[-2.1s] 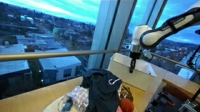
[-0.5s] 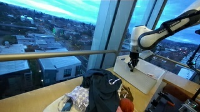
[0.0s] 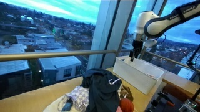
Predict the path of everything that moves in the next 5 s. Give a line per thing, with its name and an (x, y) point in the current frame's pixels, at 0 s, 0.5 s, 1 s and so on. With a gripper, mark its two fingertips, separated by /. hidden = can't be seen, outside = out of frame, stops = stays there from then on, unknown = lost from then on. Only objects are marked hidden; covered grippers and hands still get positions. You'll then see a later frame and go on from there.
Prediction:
peach cloth: (146, 80) (146, 80) (146, 80) hidden hidden hidden (145, 75) (140, 62) (128, 53) (114, 67) (106, 78)
gripper: (136, 59)/(132, 61) (145, 53)/(140, 56) (148, 65)/(144, 69) (148, 77)/(144, 81) (148, 81)/(144, 85) (147, 80)/(145, 82) (147, 71)/(146, 72) (142, 54)/(141, 55) (132, 39)/(131, 41) (115, 44)/(114, 48) (115, 52)/(111, 60)

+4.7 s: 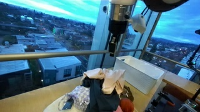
peach cloth: (107, 79) (106, 77) (106, 78) (108, 81) (111, 83) (115, 76) (123, 62) (137, 41) (150, 21) (161, 7) (160, 12)
dark navy garment: (102, 91) (102, 91) (102, 92) (102, 93) (103, 94) (110, 90) (121, 79) (134, 57) (147, 37) (157, 25) (157, 29)
purple checkered garment: (78, 99) (78, 99) (78, 99) (80, 99) (83, 98) (89, 95) (96, 94) (104, 83) (112, 72) (119, 65) (120, 65)
cream towel: (81, 103) (81, 103) (81, 103) (81, 103) (82, 103) (85, 102) (86, 101) (88, 100) (89, 99) (90, 97) (91, 97)
brown plush toy: (123, 92) (123, 92) (123, 92) (124, 92) (125, 92) (127, 91) (126, 90) (126, 89) (125, 88) stops
gripper: (114, 49)/(112, 55) (114, 52)/(111, 61) (108, 62)/(105, 71) (111, 83)/(110, 94) (113, 94)/(113, 101) (123, 87)/(123, 88) (135, 65)/(135, 65) (145, 41)/(145, 41) (158, 21)/(158, 21) (173, 2)/(173, 2) (168, 12)/(168, 12)

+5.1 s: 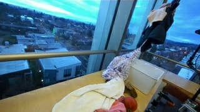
peach cloth: (159, 14) (153, 34) (149, 47) (145, 75) stops
dark navy garment: (157, 30) (152, 49) (150, 60) hidden hidden hidden hidden hidden hidden hidden hidden
purple checkered garment: (119, 66) (117, 69) (117, 69) stops
gripper: (167, 15)/(167, 15) (160, 34)/(160, 34) (157, 46)/(157, 46) (154, 41)/(156, 43) (144, 41)/(148, 45) (135, 49)/(142, 55) (129, 59)/(138, 65) (122, 63)/(131, 69) (120, 66)/(128, 71) (119, 67)/(127, 73) (122, 70)/(126, 72)

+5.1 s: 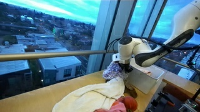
purple checkered garment: (116, 71) (117, 69) (117, 69) (117, 69) (117, 69) (117, 70) (117, 70) (118, 68) (119, 64) (124, 59) (142, 50)
gripper: (123, 70)/(126, 72) (132, 60)/(132, 60) (142, 47)/(143, 48) (133, 48)/(140, 53) (118, 57)/(125, 63) (112, 68)/(118, 74) (109, 75)/(114, 79) (111, 76)/(113, 78) (115, 66)/(115, 67) (128, 48)/(128, 48) (147, 32)/(148, 32)

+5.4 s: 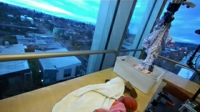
purple checkered garment: (156, 43) (156, 45) (153, 47) (149, 52) (146, 61) (143, 66) (141, 69) (141, 69) (141, 69) hidden hidden
gripper: (163, 26)/(164, 26) (164, 29)/(165, 30) (159, 28)/(159, 29) (156, 32)/(156, 32) (154, 33)/(157, 36) (150, 34)/(156, 39) (142, 44)/(148, 50) (130, 61)/(137, 70) (115, 77)/(121, 89) (99, 89)/(104, 103) (97, 97)/(101, 109)

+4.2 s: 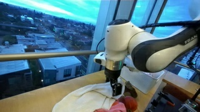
cream towel: (91, 97) (90, 97) (90, 98) (93, 95) (101, 86) (109, 61) (121, 41) (136, 33) (140, 37) (143, 42) (138, 52)
pink cloth: (113, 107) (113, 107) (113, 107) (115, 104) (116, 97) (117, 79) (126, 63) (139, 53) (144, 55) (147, 59) (144, 65)
red radish plush toy: (129, 105) (129, 105) (129, 105) (130, 106) (129, 105) (113, 97) (109, 100) stops
gripper: (108, 82)/(114, 94) (97, 94)/(102, 107) (97, 98)/(100, 107) (103, 96)/(104, 98) (111, 82)/(111, 82) (117, 58)/(117, 58) (128, 40)/(128, 40) (142, 32)/(142, 32) (149, 32)/(149, 32) (147, 41)/(147, 41) (142, 51)/(142, 51)

